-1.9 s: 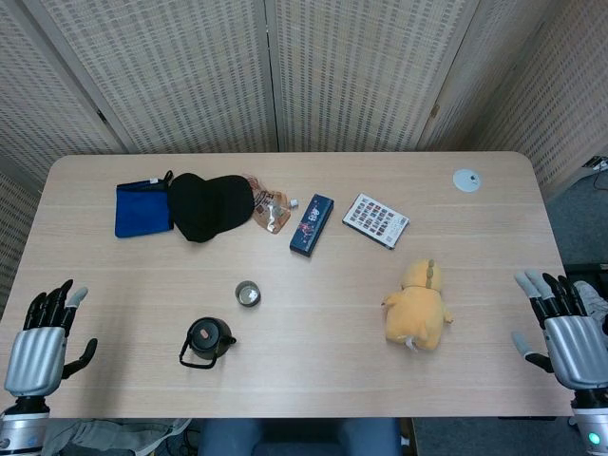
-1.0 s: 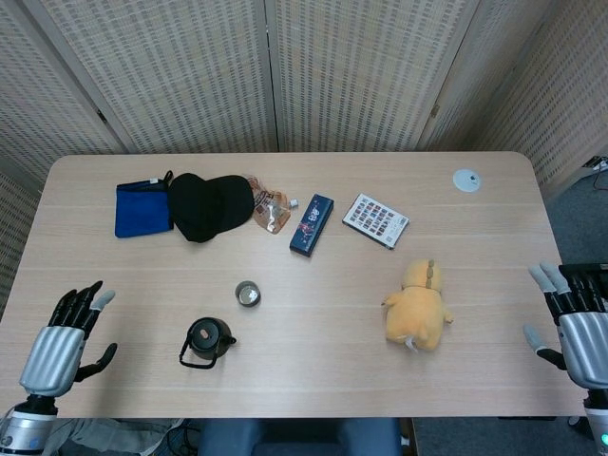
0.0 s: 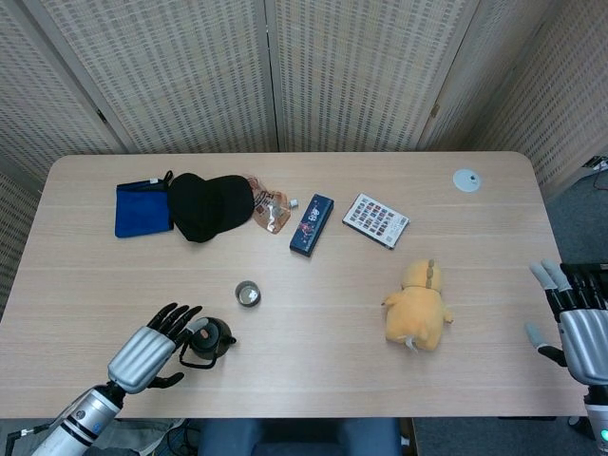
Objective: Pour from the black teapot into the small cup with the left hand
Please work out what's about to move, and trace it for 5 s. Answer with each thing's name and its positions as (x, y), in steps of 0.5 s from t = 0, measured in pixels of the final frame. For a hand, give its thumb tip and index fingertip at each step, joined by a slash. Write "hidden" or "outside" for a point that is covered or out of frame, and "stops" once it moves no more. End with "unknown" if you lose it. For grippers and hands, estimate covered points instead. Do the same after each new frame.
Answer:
black teapot: (208, 340) (208, 340) (209, 339) (210, 325) (211, 308) (210, 297) stops
left robot hand: (182, 375)/(206, 321) (197, 375)/(224, 325) (204, 371)/(230, 321) (206, 354)/(229, 303) (203, 334)/(222, 283) (195, 324)/(213, 275) (189, 327)/(204, 285) (187, 331)/(199, 303) (188, 334)/(200, 306) stops

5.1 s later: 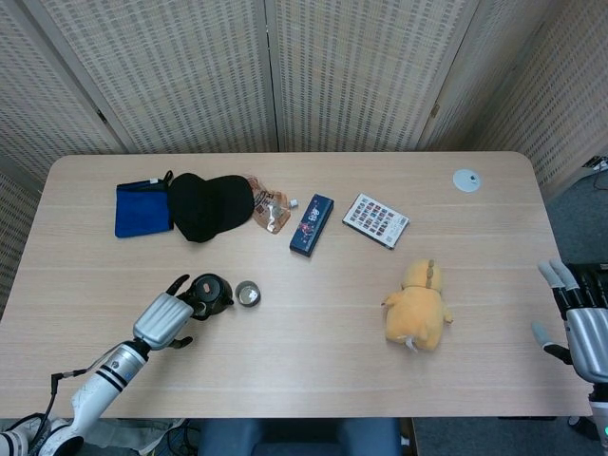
black teapot: (210, 295) (210, 295) (210, 297) (209, 300) (207, 303) (203, 307) (197, 317) (193, 310) (180, 291) (174, 284) (185, 284)
left robot hand: (191, 338)/(203, 310) (192, 341)/(205, 311) (194, 344)/(205, 315) (194, 344)/(199, 321) (194, 342)/(190, 329) (202, 343)/(183, 331) (203, 334)/(177, 329) (191, 319)/(171, 311) (181, 295)/(161, 291) (172, 290)/(156, 284) (185, 292)/(169, 288)

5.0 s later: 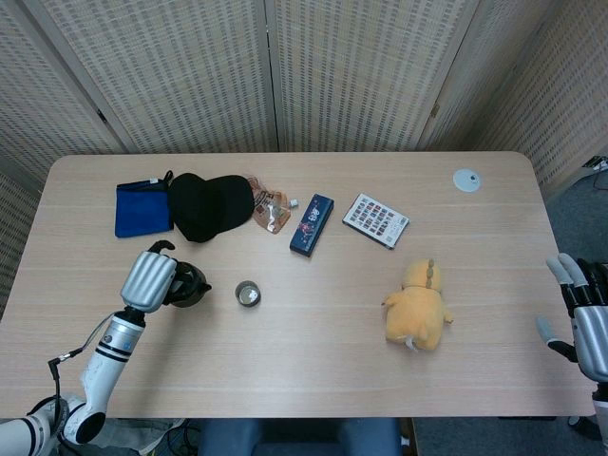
black teapot: (185, 284) (200, 280) (203, 276) (210, 277) stops
left robot hand: (186, 293)/(170, 288) (200, 292)/(190, 285) (209, 287)/(199, 282) (221, 291)/(209, 287) (231, 294)/(217, 290) stops
right robot hand: (539, 318)/(549, 259) (540, 316)/(550, 256) (541, 317)/(553, 257) (544, 317)/(556, 256) (545, 318)/(558, 256) stops

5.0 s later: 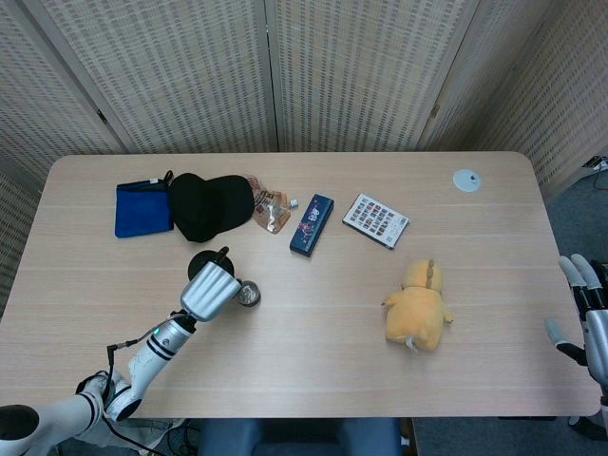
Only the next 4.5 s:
black teapot: (213, 275) (213, 277) (218, 271) (204, 276) (185, 281) (173, 288) (176, 298) (173, 298) stops
left robot hand: (232, 297)/(217, 293) (229, 294)/(215, 289) (218, 283)/(206, 279) (193, 278)/(177, 271) (174, 280)/(160, 275) (168, 286)/(154, 282) (173, 299)/(157, 294) (169, 307)/(157, 297) (157, 303)/(172, 275) (145, 308)/(131, 269)
right robot hand: (548, 319)/(561, 257) (547, 319)/(561, 257) (546, 318)/(560, 256) (541, 317)/(554, 257) (538, 315)/(550, 256) (536, 314)/(546, 256) (536, 316)/(545, 257) (537, 316)/(547, 257) (537, 316)/(546, 257) (518, 323)/(519, 265)

